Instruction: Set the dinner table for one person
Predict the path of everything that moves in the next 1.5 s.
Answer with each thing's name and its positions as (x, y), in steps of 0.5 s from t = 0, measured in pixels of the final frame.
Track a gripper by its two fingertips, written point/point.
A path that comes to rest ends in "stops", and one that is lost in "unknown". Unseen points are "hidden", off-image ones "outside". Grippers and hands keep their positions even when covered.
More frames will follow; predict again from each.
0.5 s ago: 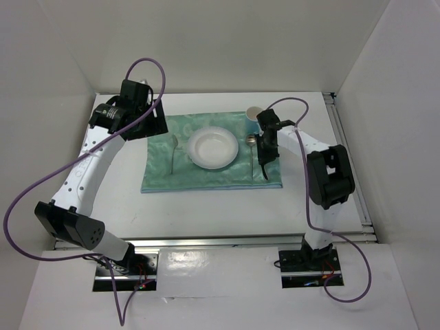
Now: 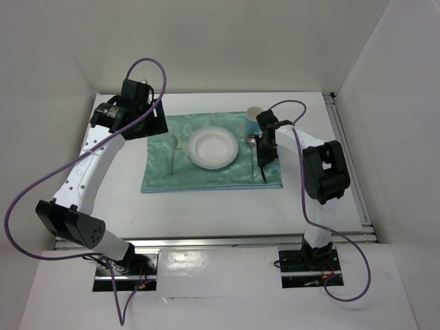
robot's right gripper: (260, 164)/(263, 164) (267, 164)/(270, 164) (263, 167)/(271, 168) (281, 133)/(303, 140)

